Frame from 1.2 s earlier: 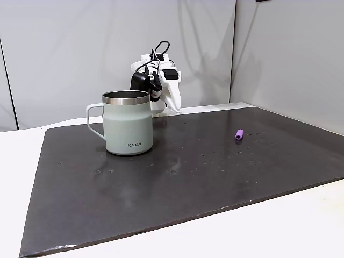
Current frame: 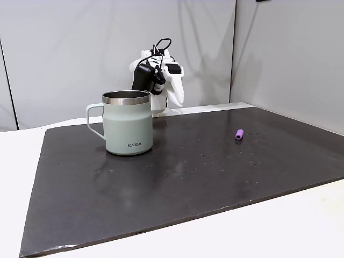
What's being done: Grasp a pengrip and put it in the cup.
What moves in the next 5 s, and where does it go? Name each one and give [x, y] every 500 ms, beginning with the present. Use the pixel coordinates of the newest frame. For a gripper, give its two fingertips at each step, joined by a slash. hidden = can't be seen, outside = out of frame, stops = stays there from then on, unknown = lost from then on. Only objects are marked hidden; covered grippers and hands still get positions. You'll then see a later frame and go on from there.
purple pen grip: [239, 134] [239, 134] [239, 134] [239, 134] [239, 134] [238, 134] [237, 134] [235, 133] [199, 107] [164, 80] hidden
white robot gripper: [180, 106]/[182, 106] [192, 109]/[194, 109] [205, 120]/[207, 119] [213, 127]/[216, 125] [221, 133]/[225, 131] [226, 136]/[231, 134] [229, 135]/[235, 134] [232, 134]/[238, 134] [198, 107]/[203, 107] [165, 81]/[167, 81] [143, 71]/[145, 70]

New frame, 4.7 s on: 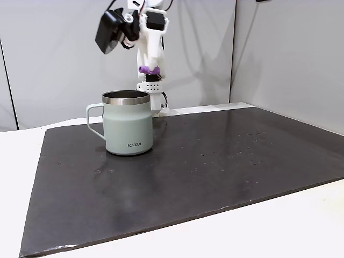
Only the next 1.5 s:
white robot gripper: [151, 70]/[153, 70] [138, 72]/[140, 70] [125, 75]/[128, 69] [117, 76]/[120, 68]

